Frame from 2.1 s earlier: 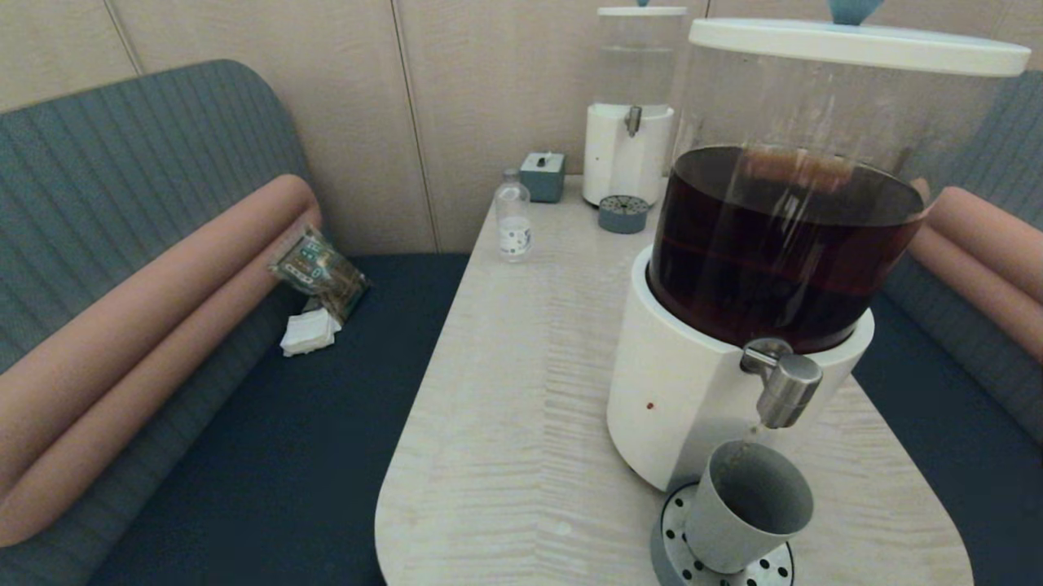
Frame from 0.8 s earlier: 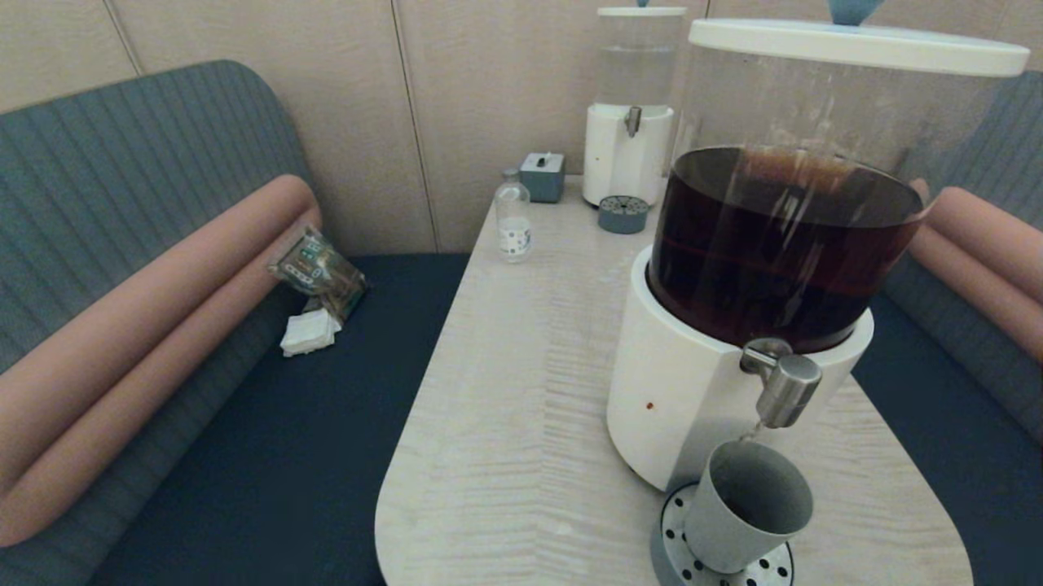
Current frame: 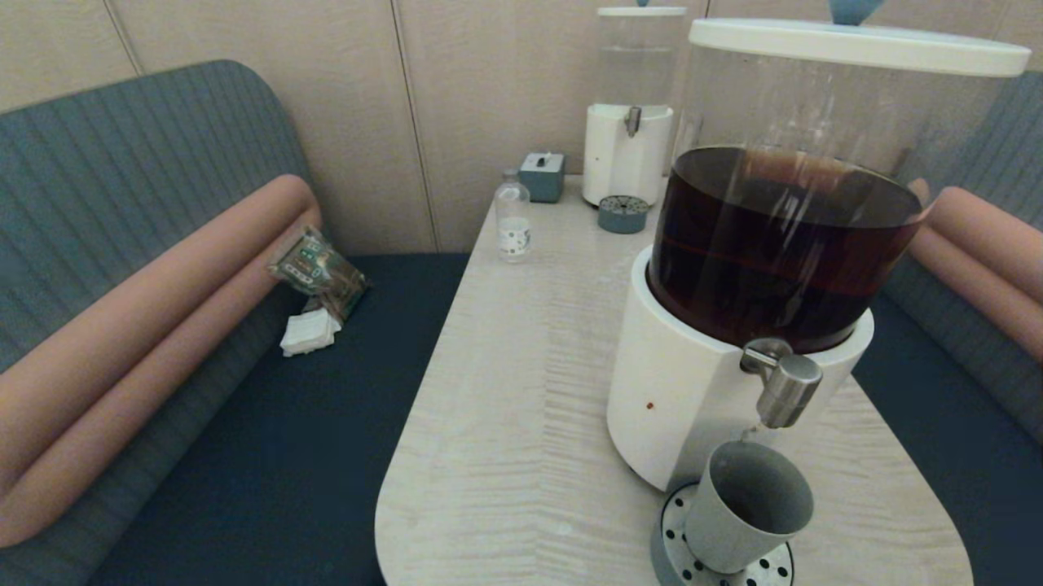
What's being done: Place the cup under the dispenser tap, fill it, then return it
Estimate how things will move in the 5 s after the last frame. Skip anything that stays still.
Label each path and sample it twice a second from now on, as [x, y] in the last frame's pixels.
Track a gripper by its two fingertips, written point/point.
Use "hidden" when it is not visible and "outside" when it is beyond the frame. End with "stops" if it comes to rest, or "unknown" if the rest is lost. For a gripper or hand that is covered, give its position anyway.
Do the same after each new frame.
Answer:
robot's left gripper: outside outside outside [268, 132]/[268, 132] [430, 267]/[431, 268] [542, 317]/[543, 319] [659, 351]/[660, 353] [698, 373]/[699, 375] [742, 375]/[743, 378] [751, 378]/[752, 381] [762, 362]/[763, 365]

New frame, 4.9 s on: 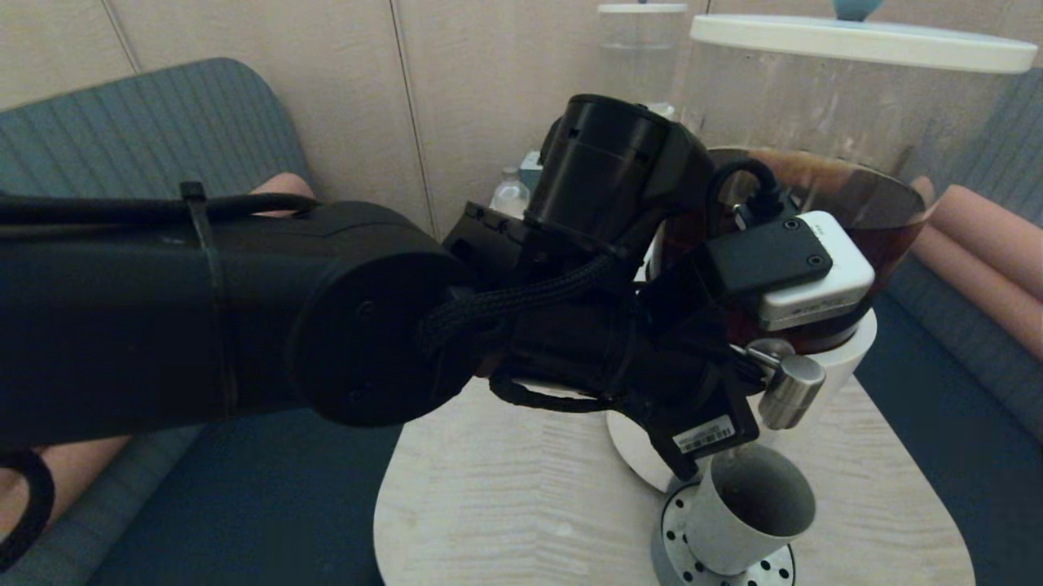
metal tap lever: [764, 356] [774, 352] [788, 349] [795, 348] [790, 348] stops
robot's left gripper: [759, 366]/[760, 368] [770, 353]/[771, 355] [783, 338]/[784, 340] [787, 337]/[788, 340] [777, 343]/[779, 346] [694, 322]/[695, 324] [477, 285]/[479, 286] [257, 324]/[257, 325] [323, 346]/[325, 360] [368, 356]/[376, 426] [470, 400]/[464, 515]

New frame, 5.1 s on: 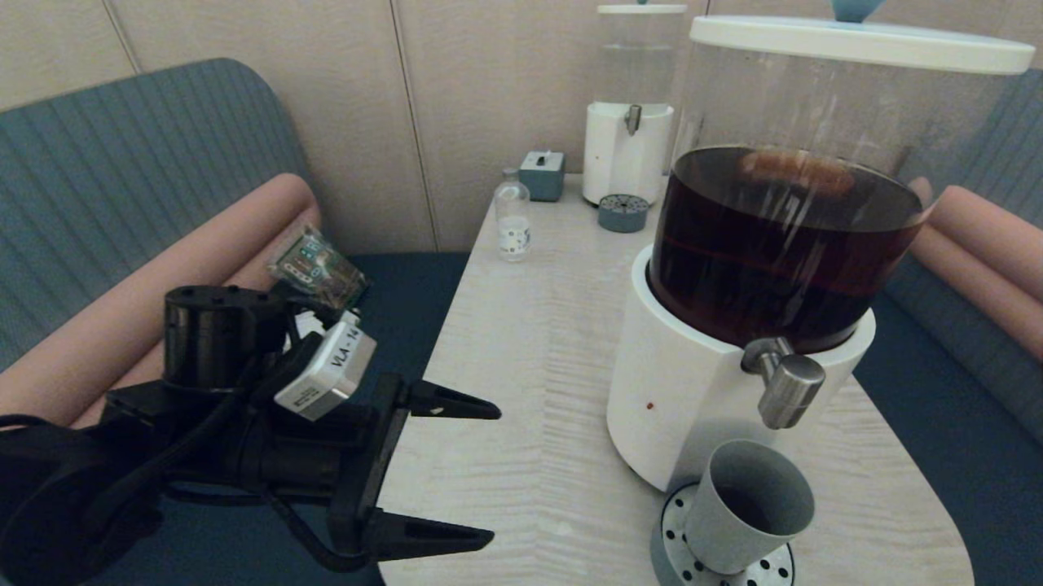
gray cup: [748, 506] [748, 506] [748, 506] [748, 506] [748, 506] [748, 506] [748, 506] [751, 508] [755, 514] [758, 520] [761, 525]
robot's left gripper: [497, 406]/[490, 525] [582, 411]/[584, 523] [635, 431]/[640, 546] [661, 448]/[667, 568] [671, 446]/[682, 562] [690, 449]/[704, 567] [706, 458]/[722, 578] [718, 471]/outside [734, 478]/outside [753, 490]/outside [760, 489]/outside

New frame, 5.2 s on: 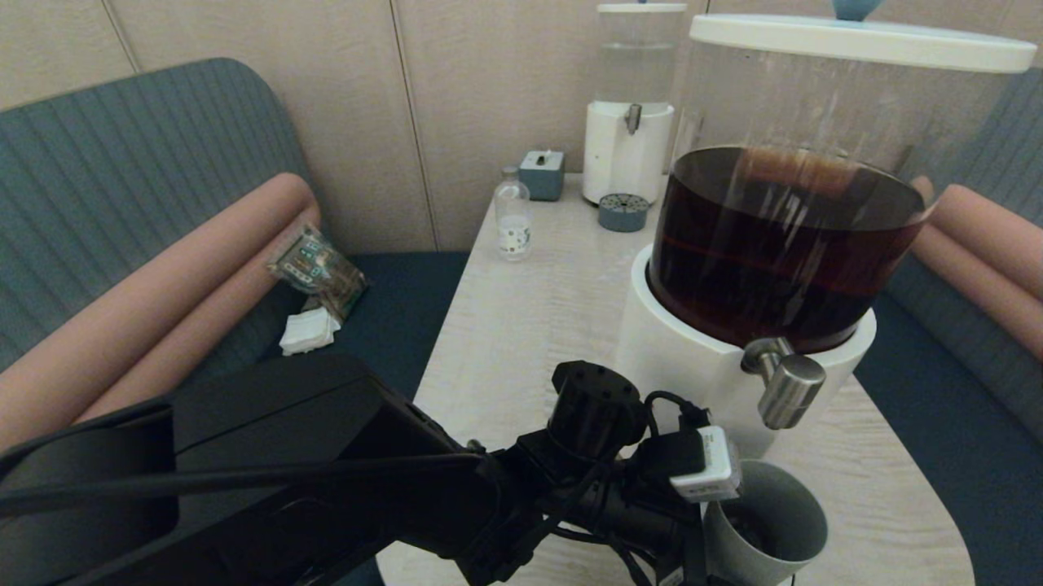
gray cup: [763, 527] [762, 533] [761, 540] [665, 512] [514, 434] [442, 353] [470, 334] [489, 351] [492, 369] stops
robot's left gripper: [761, 497]/outside [768, 513]/outside [759, 520]/outside [696, 510]/outside [519, 411]/[547, 474] [446, 322]/[478, 361] [481, 313]/[511, 339] [497, 345]/[525, 366] [498, 358]/[524, 379] [497, 361]/[524, 382] [493, 358]/[530, 389]

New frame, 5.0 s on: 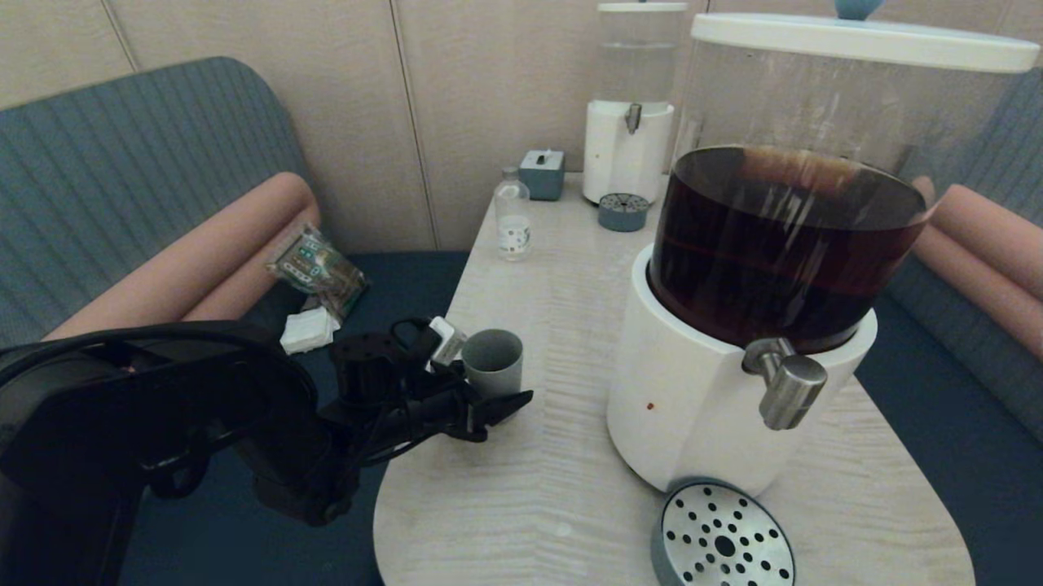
robot's left gripper: [493, 358]/[530, 389] [485, 366]/[526, 406] [467, 380]/[511, 428] [456, 381]/[476, 405] [422, 362]/[423, 363] [252, 278]/[253, 279] outside outside outside outside outside

